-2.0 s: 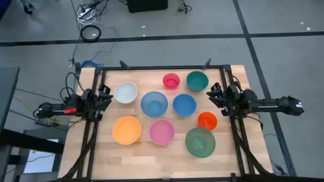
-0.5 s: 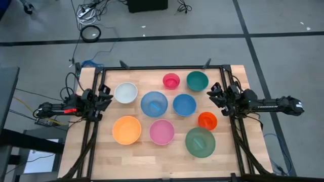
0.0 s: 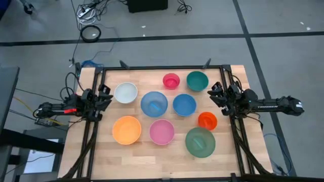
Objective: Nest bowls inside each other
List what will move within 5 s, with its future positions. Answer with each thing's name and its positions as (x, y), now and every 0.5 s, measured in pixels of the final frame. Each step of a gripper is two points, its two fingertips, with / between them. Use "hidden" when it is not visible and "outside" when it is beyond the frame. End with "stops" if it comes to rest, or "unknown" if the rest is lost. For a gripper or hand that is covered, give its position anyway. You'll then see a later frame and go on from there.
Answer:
translucent green bowl: (200, 143) (200, 143) (200, 143) (200, 143) (200, 143) (200, 143) (200, 143) (200, 143) (200, 143) (200, 143) (195, 138)
robot's left gripper: (112, 96)/(111, 100) (115, 93)/(114, 96) (130, 91)/(131, 95) (140, 100)/(141, 105) (144, 103)/(145, 108) (144, 103)/(144, 109) (144, 103)/(145, 108) (151, 98)/(151, 104) (151, 98)/(152, 104) (150, 98)/(151, 104) (146, 100)/(146, 105)
robot's right gripper: (209, 96)/(208, 92) (207, 97)/(205, 93) (192, 96)/(192, 92) (190, 105)/(190, 100) (201, 123)/(201, 119) (209, 131)/(210, 127) (204, 132)/(205, 127) (200, 127)/(200, 121) (198, 132)/(197, 126) (197, 132)/(196, 127) (191, 127)/(191, 126)

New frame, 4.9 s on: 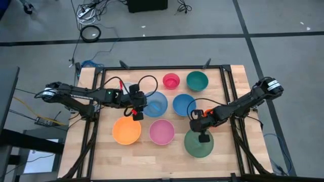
translucent green bowl: (199, 143) (178, 122) (161, 105) (153, 101) (154, 102) (156, 103) (156, 104) (156, 104) (156, 106) (155, 109) (154, 111)
translucent blue bowl: (154, 104) (154, 104) (154, 104) (154, 104) (155, 104) (156, 104) (156, 104) (156, 104) (156, 107) (155, 109) (154, 111)
robot's left gripper: (146, 99)/(147, 105) (145, 101)/(145, 106) (133, 92)/(135, 98) (130, 91)/(132, 96) (130, 92)/(133, 98) (123, 103)/(125, 108) (122, 106)/(124, 111) stops
robot's right gripper: (193, 129)/(193, 129) (174, 110)/(174, 110) (163, 88)/(163, 88) (154, 92)/(154, 92) (158, 91)/(159, 91) (157, 95)/(160, 91) (160, 91)/(162, 87) (162, 93)/(163, 92) (162, 96)/(162, 96) stops

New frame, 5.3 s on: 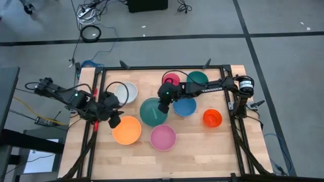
robot's left gripper: (122, 107)/(124, 112) (123, 108)/(125, 114) (123, 109)/(125, 114) (123, 109)/(125, 114) (123, 109)/(125, 114) (123, 109)/(125, 114) (119, 116)/(121, 121) (117, 121)/(119, 126) (116, 119)/(120, 124) (118, 121)/(121, 125) (127, 124)/(127, 124)
robot's right gripper: (159, 102)/(160, 99) (159, 98)/(161, 94) (162, 98)/(163, 95) (163, 101)/(165, 98) (164, 102)/(166, 99) (164, 105)/(165, 102) (164, 101)/(165, 98) (175, 99)/(176, 96) (176, 103)/(177, 100) stops

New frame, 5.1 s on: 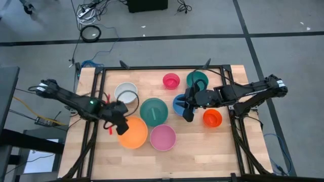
large light orange bowl: (132, 132) (147, 110) (150, 111) (151, 112) (153, 113) stops
solid blue bowl: (184, 105) (184, 105) (184, 105) (184, 105) (184, 105) (184, 105) (184, 105) (186, 105) (188, 104) (177, 106) (161, 109)
robot's left gripper: (127, 120)/(128, 120) (141, 98)/(141, 98) (145, 99)/(145, 99) (146, 96)/(148, 101) (136, 95)/(139, 101) (131, 97)/(134, 103) (120, 94)/(124, 100) (113, 92)/(117, 99) (113, 97)/(115, 104) stops
robot's right gripper: (176, 103)/(177, 100) (176, 103)/(177, 100) (176, 103)/(178, 99) (181, 102)/(182, 99) (186, 110)/(187, 106) (184, 115)/(186, 110) (186, 118)/(187, 113) (188, 116)/(190, 112) (187, 114)/(187, 113) (171, 108)/(171, 108) (156, 119)/(156, 119)

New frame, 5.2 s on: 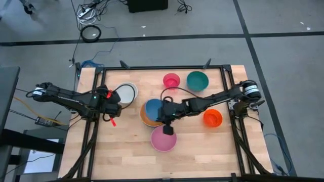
white bowl: (126, 93) (126, 93) (126, 93) (126, 93) (126, 93) (126, 91) (132, 84) (148, 96) (152, 108) (154, 110) (155, 111)
robot's left gripper: (112, 94)/(115, 101) (112, 94)/(115, 100) (117, 100)/(118, 107) (125, 96)/(125, 103) (126, 100)/(126, 106) (126, 101)/(126, 101) (132, 94)/(132, 94) (149, 108)/(149, 108) (149, 119)/(149, 119) (148, 117)/(147, 121) (140, 115)/(141, 120)
robot's right gripper: (156, 121)/(156, 121) (156, 122)/(156, 119) (162, 110)/(162, 106) (165, 111)/(165, 107) (165, 112)/(165, 108) (165, 112)/(165, 108) (168, 109)/(168, 105) (176, 103)/(178, 100) (176, 103)/(178, 100) (183, 92)/(185, 89) (188, 88)/(190, 86)

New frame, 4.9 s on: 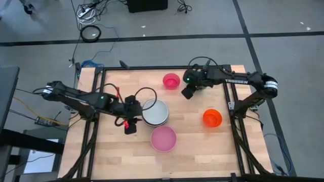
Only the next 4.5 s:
dark teal bowl: (197, 81) (197, 81) (197, 81) (198, 81) (181, 85) (163, 99) (155, 108) (155, 111) stops
robot's left gripper: (141, 115)/(142, 120) (140, 114)/(141, 119) (141, 114)/(141, 119) (140, 112)/(141, 117) (135, 114)/(136, 118) (134, 114)/(135, 119) (131, 119)/(132, 123) (137, 122)/(137, 127) (141, 126)/(141, 131) (141, 126)/(141, 131)
robot's right gripper: (188, 88)/(190, 86) (189, 89)/(192, 85) (191, 90)/(194, 87) (192, 90)/(192, 90) (178, 95)/(178, 95) (159, 113)/(159, 113) (157, 118)/(157, 117) (159, 121)/(159, 116) (162, 117)/(163, 113) (164, 116)/(165, 112)

